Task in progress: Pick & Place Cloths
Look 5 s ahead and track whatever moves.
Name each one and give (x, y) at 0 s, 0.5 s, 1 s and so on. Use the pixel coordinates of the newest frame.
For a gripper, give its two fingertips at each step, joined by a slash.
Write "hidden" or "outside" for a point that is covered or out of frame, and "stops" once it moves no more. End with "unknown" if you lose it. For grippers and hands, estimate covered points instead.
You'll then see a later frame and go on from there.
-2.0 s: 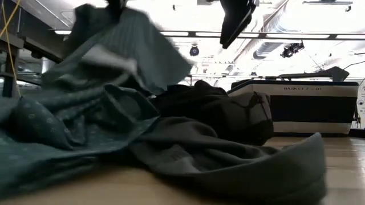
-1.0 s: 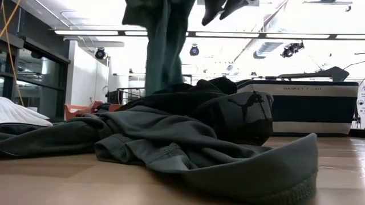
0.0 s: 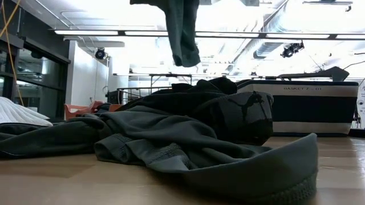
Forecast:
teal patterned garment: (180, 13) (182, 12) (182, 11) (185, 9) (179, 7) (173, 6) (174, 8) (179, 11) (220, 24) (249, 44) (272, 65)
robot's right gripper: outside outside outside/(192, 9) outside outside outside outside outside outside (242, 18)/(242, 18) (276, 52)/(276, 52)

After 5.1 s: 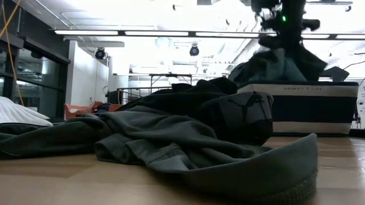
teal patterned garment: (277, 69) (284, 79) (290, 80) (297, 80) (302, 83) (303, 82) (305, 83) (308, 83) (309, 84) (307, 85) (301, 92)
robot's left gripper: outside (154, 8)/(162, 13) (155, 13)/(162, 18) (155, 14)/(163, 19) (155, 14)/(162, 19) (154, 14)/(162, 19) (154, 14)/(162, 19) (151, 17)/(158, 22) (150, 17)/(157, 22) stops
robot's right gripper: (284, 59)/(284, 59) (305, 80)/(305, 79) (299, 73)/(310, 69) (293, 63)/(307, 63) (289, 56)/(302, 57) (286, 54)/(295, 55) (313, 61)/(314, 61) (325, 64)/(325, 64) (326, 63)/(333, 63) (318, 63)/(319, 63) (304, 94)/(304, 94)

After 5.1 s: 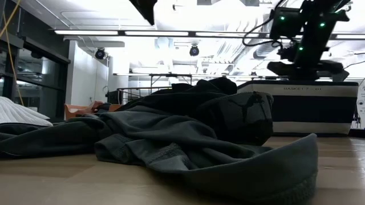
black underwear: (204, 111) (204, 111) (204, 111) (204, 111) (203, 111) (195, 105) (176, 92) (164, 73) (173, 43) (166, 48) (175, 82)
gray underwear: (177, 152) (177, 152) (177, 152) (177, 152) (177, 152) (172, 149) (159, 143) (148, 137) stops
robot's left gripper: (145, 20)/(152, 25) (141, 27)/(146, 29) (142, 64)/(143, 64) (151, 96)/(138, 86) (153, 111)/(133, 97) (154, 108)/(143, 101) (152, 80)/(152, 80) (163, 23)/(163, 23) outside (170, 14)/(170, 14) (174, 49)/(174, 49)
robot's right gripper: (294, 96)/(294, 96) (283, 92)/(288, 92) (277, 76)/(290, 80) (268, 57)/(277, 63) (256, 44)/(263, 52) (254, 48)/(262, 55) (251, 41)/(258, 50) (246, 42)/(252, 51) (243, 49)/(250, 56) stops

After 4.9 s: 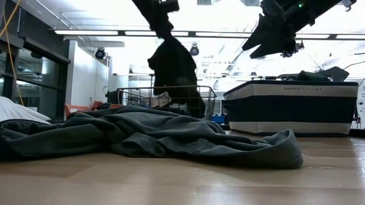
black underwear: (175, 80) (176, 91) (176, 96) (176, 98) (176, 99) (176, 99) (177, 102) (177, 108) stops
robot's left gripper: (174, 43)/(174, 43) (176, 68)/(176, 68) (172, 76)/(172, 77) (169, 74)/(170, 77) (165, 65)/(167, 67) (170, 68)/(170, 68) (171, 83)/(171, 83) (167, 103)/(167, 103) (169, 92)/(169, 92) (168, 66)/(168, 66) (146, 68)/(146, 68)

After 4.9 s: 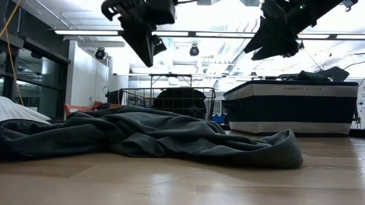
gray underwear: (148, 137) (148, 137) (148, 137) (149, 139) (145, 138) (156, 117) (178, 47) (167, 34) (166, 67) (174, 88) (177, 100)
robot's left gripper: (150, 65)/(150, 65) (148, 77)/(147, 77) (164, 91)/(150, 83) (163, 122)/(148, 120) (154, 139)/(146, 139) (162, 85)/(162, 85) (178, 10)/(178, 11) (169, 6)/(169, 7) (166, 43)/(166, 43) (178, 70)/(178, 70) (178, 93)/(178, 93)
robot's right gripper: (245, 52)/(252, 60) (245, 51)/(252, 60) (253, 40)/(256, 52) (265, 32)/(264, 47) (268, 31)/(267, 46) (268, 31)/(267, 46) (269, 33)/(268, 47) stops

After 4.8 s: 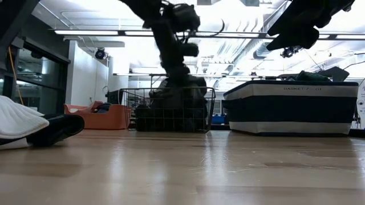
gray underwear: (177, 97) (178, 104) (179, 105) (179, 103) (178, 103) (176, 106) stops
robot's left gripper: (179, 84)/(179, 84) (174, 102)/(175, 102) (177, 97)/(180, 96) (178, 81)/(185, 78) (185, 75)/(191, 72) (201, 89)/(201, 89) (189, 102)/(189, 102) (183, 79)/(188, 77) (154, 46)/(156, 42) (93, 58)/(89, 55) (51, 83)/(48, 85)
robot's right gripper: (269, 34)/(268, 48) (269, 34)/(268, 48) (269, 35)/(268, 49) (269, 35)/(268, 49) (269, 35)/(268, 49) (270, 37)/(269, 50) (270, 37)/(269, 50) (270, 37)/(270, 51) (270, 37)/(270, 51) (270, 37)/(270, 51) (264, 28)/(262, 42)

